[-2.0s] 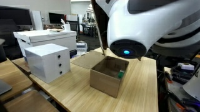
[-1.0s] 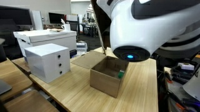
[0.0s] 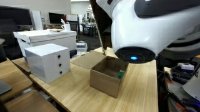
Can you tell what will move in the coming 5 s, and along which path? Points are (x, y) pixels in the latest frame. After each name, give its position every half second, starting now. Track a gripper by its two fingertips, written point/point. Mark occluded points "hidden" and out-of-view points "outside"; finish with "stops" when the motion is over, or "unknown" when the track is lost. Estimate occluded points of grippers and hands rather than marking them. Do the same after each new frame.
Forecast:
large cardboard shipping box: (122, 24) (121, 24) (121, 23) (120, 23) (120, 26) (120, 29) (120, 31) (118, 27) (118, 22) (118, 17) (119, 15)

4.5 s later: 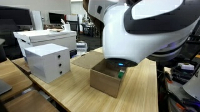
large cardboard shipping box: (118, 17) (119, 15) (121, 12) (122, 10) (123, 8) (124, 6) (123, 6) (122, 5) (122, 5) (122, 6) (122, 7)
white packing paper sheet: hidden hidden hidden hidden hidden hidden hidden hidden (122, 23) (122, 29) (123, 37)

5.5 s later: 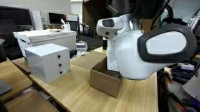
large cardboard shipping box: (121, 7) (119, 7) (117, 8) (116, 8) (114, 9) (117, 9) (121, 17) (128, 25) (135, 36) (138, 38) (138, 39)
small open cardboard box: (109, 76) (109, 76) (109, 76) (109, 76) (109, 76) (109, 77) (109, 77) (109, 77) (109, 77) (106, 79) (104, 79)
white packing paper sheet: (122, 51) (122, 51) (121, 52) (121, 52) (119, 53) (115, 57) (111, 60) (108, 61) (107, 60) (106, 63) (104, 63)
gripper: outside outside outside outside outside outside outside outside (131, 5)/(131, 6) (138, 8)/(138, 9) (141, 14)/(141, 15)

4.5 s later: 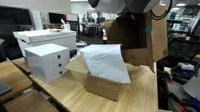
large cardboard shipping box: (138, 38) (138, 40) (137, 41) (132, 39) (127, 37) (123, 36) (122, 37) (124, 39) (126, 42) (126, 47) (126, 51)
gripper: (138, 8)/(138, 9) (141, 14)/(141, 15) (143, 15)/(143, 16) (143, 15)/(142, 16) (140, 18)/(139, 19) (136, 21)/(136, 21) (135, 23)/(135, 23) (138, 25)/(137, 26) (140, 28)/(139, 28) (142, 32)/(141, 33) (141, 28)/(137, 31)

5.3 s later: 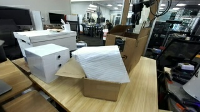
white packing paper sheet: (102, 64) (102, 64) (102, 64) (102, 64) (102, 64) (103, 65) (103, 67) (102, 65) (103, 66) (104, 68) (105, 69)
gripper: (137, 25)/(134, 28) (130, 20)/(126, 23) (122, 20)/(119, 20) (121, 26)/(118, 23) (115, 39)/(110, 37) (107, 49)/(104, 49) (102, 52)/(101, 52) (97, 49)/(97, 49) (99, 59)/(99, 59) (102, 64)/(102, 64) (106, 70)/(106, 70)

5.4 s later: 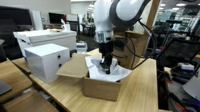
small open cardboard box: (102, 80) (103, 81) (103, 82) (103, 82) (102, 82) (102, 82) (102, 82) (102, 82) (104, 81) (105, 81) (107, 80)
white packing paper sheet: (106, 70) (106, 71) (108, 73) (107, 71) (106, 69) (105, 68) (105, 68) (106, 70) (107, 71) (109, 70) (111, 69)
gripper: (108, 73)/(108, 74) (110, 76)/(110, 76) (113, 82)/(113, 83) (111, 81)/(111, 82) (114, 69)/(113, 70) (111, 54)/(110, 55) (105, 55)/(105, 55) (105, 65)/(104, 65) (112, 68)/(112, 68) (123, 69)/(122, 69) (122, 57)/(117, 60)

